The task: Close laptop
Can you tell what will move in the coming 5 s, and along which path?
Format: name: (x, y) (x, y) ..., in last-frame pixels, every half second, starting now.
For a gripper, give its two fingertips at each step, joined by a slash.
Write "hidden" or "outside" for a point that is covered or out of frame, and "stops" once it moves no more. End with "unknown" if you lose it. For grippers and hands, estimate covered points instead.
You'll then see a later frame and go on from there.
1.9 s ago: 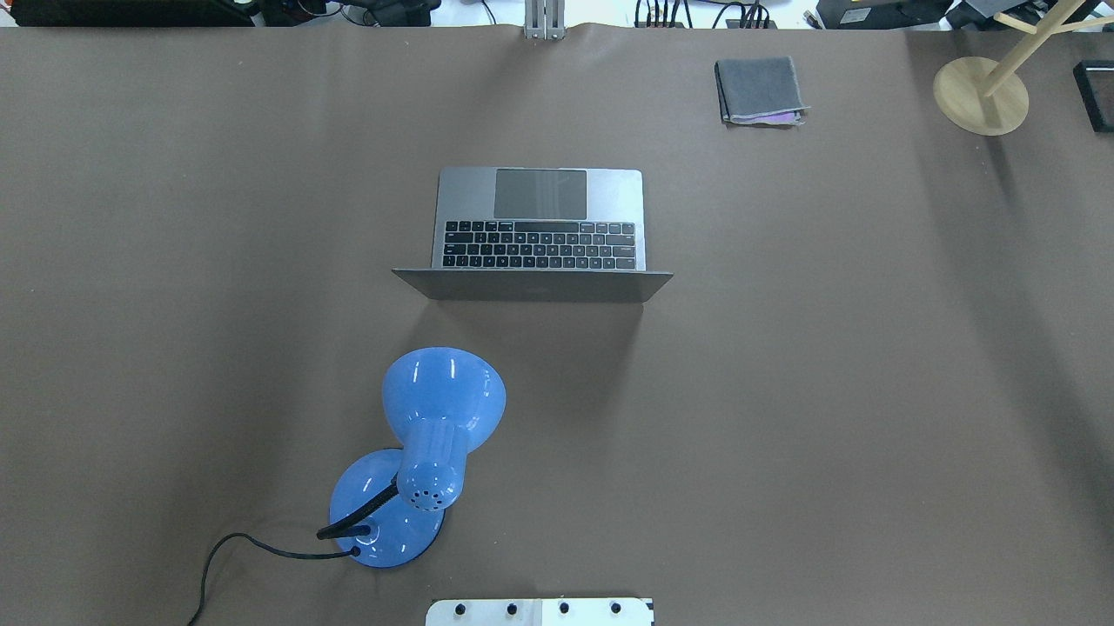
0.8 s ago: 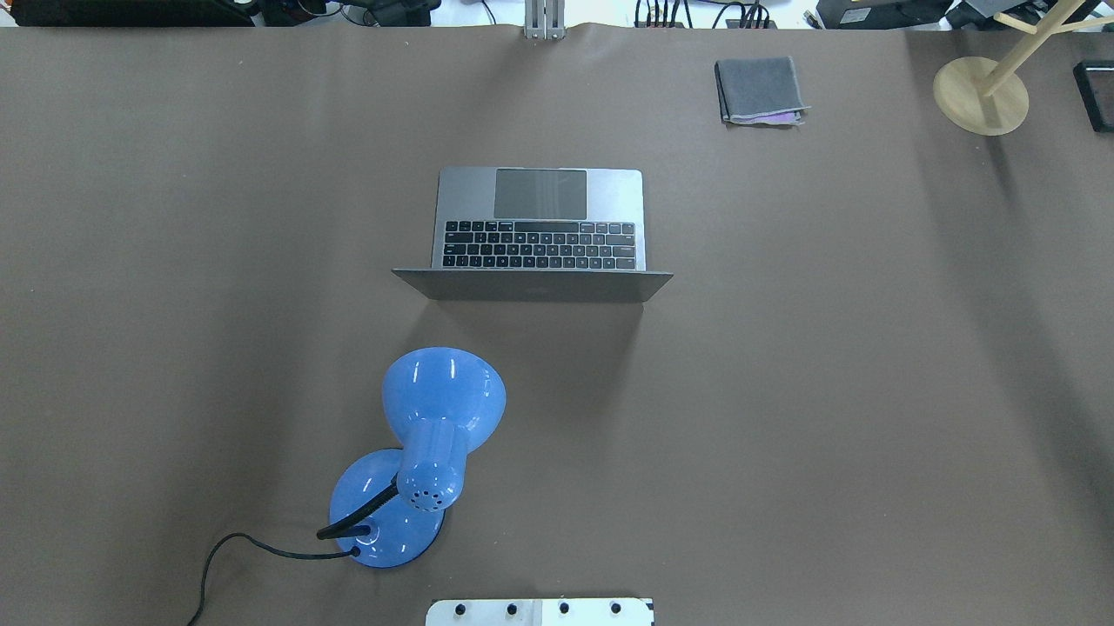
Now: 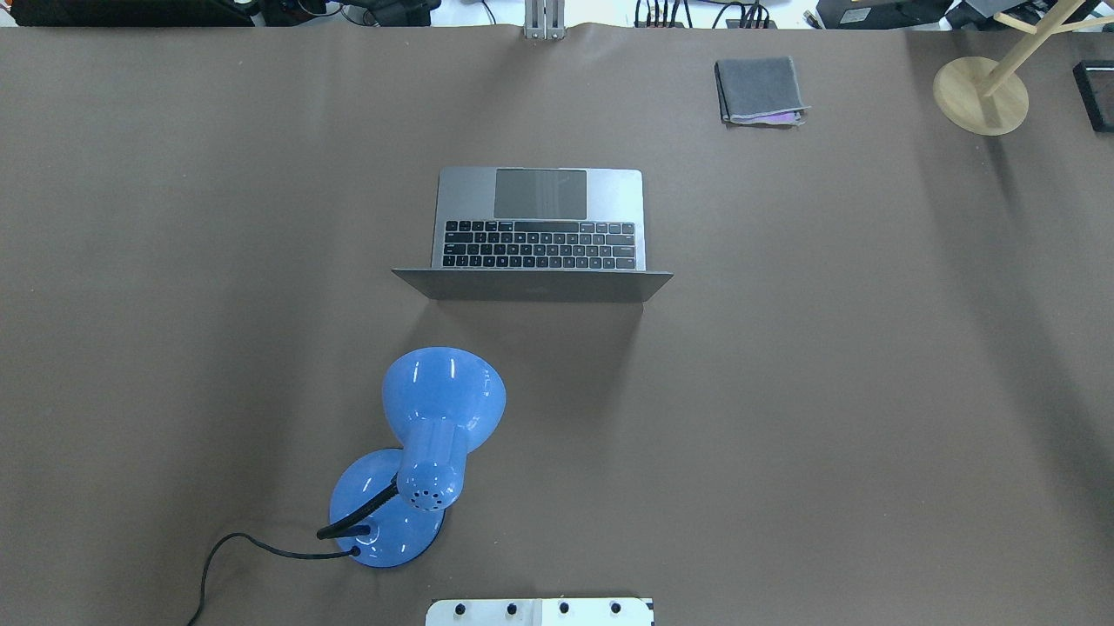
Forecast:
robot's left gripper: outside outside outside outside outside (21, 239)/(21, 239) (243, 297)/(243, 297) (362, 348)/(362, 348) (402, 332)/(402, 332) (416, 309)/(416, 309) (427, 277)/(427, 277)
robot's right gripper: outside outside outside outside (1088, 254)/outside (906, 273)/(906, 273) (743, 319)/(743, 319) (674, 329)/(674, 329) (640, 299)/(640, 299) (641, 280)/(641, 280) (639, 261)/(639, 261)

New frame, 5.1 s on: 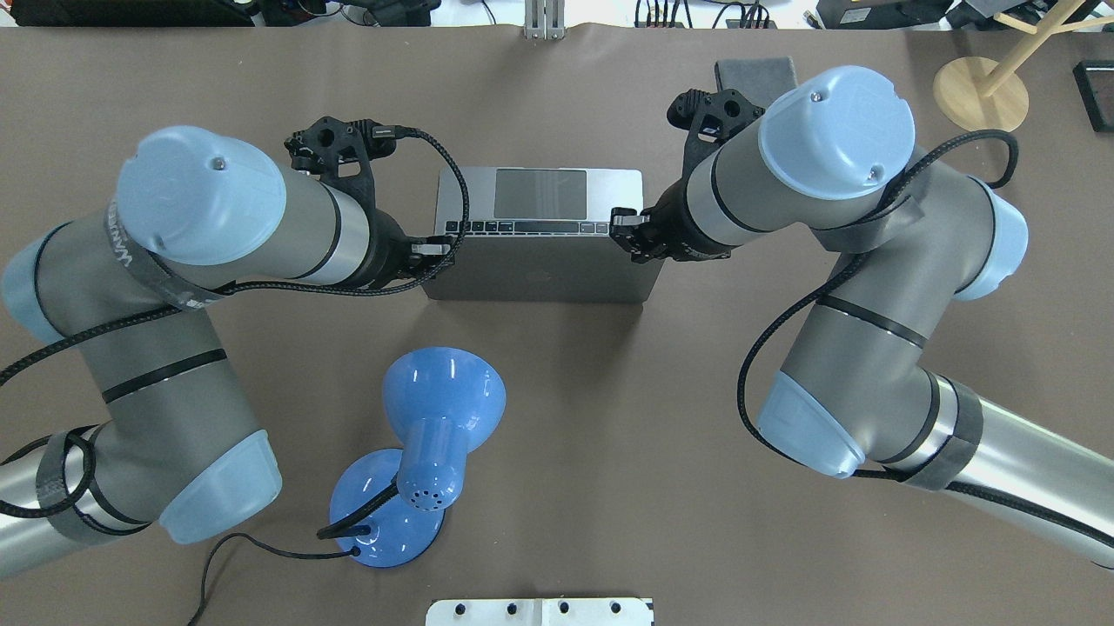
robot's left gripper: (430, 271)/(430, 271) (433, 228)/(433, 228) (441, 178)/(441, 178) (456, 167)/(456, 167) (455, 181)/(455, 181) (458, 173)/(458, 173) (367, 132)/(367, 132) (54, 154)/(54, 154) outside outside outside
robot's right gripper: (637, 254)/(637, 254) (628, 214)/(628, 214) (613, 174)/(613, 174) (597, 164)/(597, 164) (596, 174)/(596, 174) (597, 172)/(597, 172) (690, 139)/(690, 139) (970, 162)/(970, 162) outside outside outside

